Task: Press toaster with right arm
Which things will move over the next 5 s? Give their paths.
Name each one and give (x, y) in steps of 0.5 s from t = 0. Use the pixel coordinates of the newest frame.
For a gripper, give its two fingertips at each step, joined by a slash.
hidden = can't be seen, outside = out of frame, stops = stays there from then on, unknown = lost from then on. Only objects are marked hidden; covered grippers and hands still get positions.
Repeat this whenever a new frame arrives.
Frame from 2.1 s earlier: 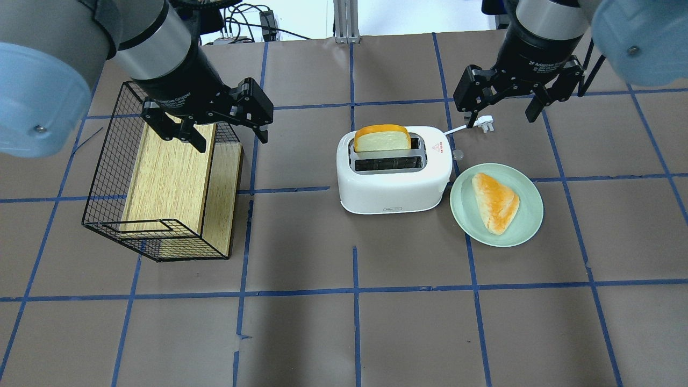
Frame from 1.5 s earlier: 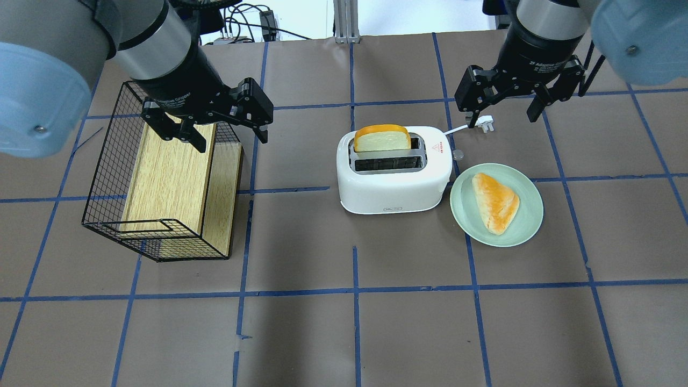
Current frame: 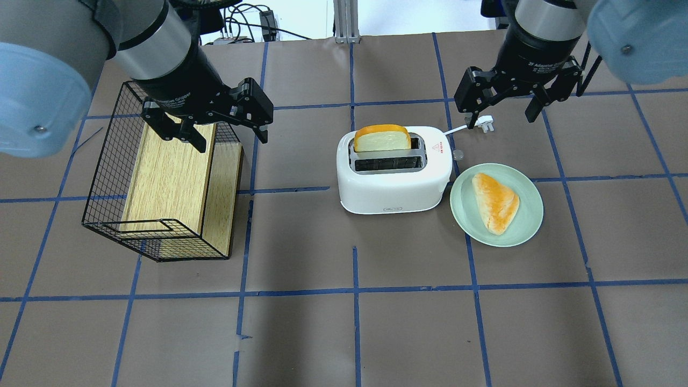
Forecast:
right gripper: (470, 127)/(530, 120) (467, 122)/(520, 109) (461, 127)/(508, 107) (455, 136)/(495, 112) (458, 136)/(485, 119) (463, 139)/(481, 125) (470, 139)/(480, 130) (477, 139)/(490, 138) (475, 155)/(487, 155) (473, 159)/(484, 160) (472, 163)/(483, 164)

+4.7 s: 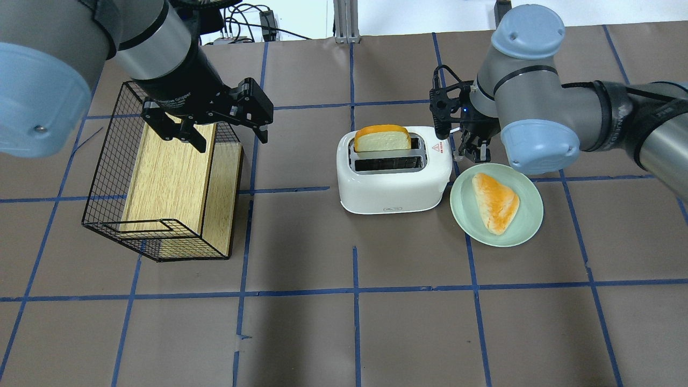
right gripper: (473, 160)/(484, 161) (471, 164)/(482, 165) (468, 167)/(478, 168) (467, 167)/(478, 168) (467, 168)/(477, 169) (467, 165)/(478, 166) (474, 154)/(486, 155) (483, 125)/(496, 126) (489, 100)/(496, 104) (497, 95)/(503, 96) (494, 100)/(511, 99)

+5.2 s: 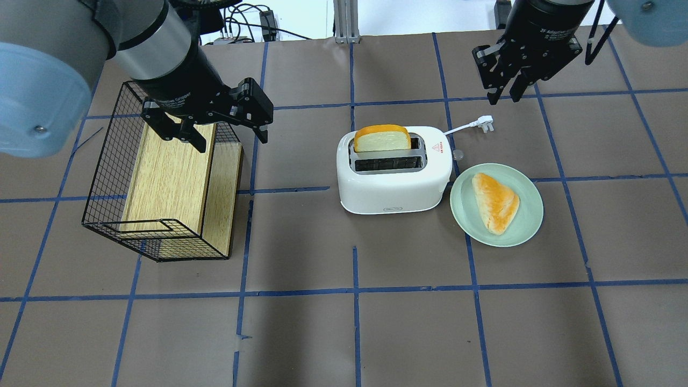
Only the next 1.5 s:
right gripper: (492, 102)/(515, 100) (480, 97)/(530, 95) stops

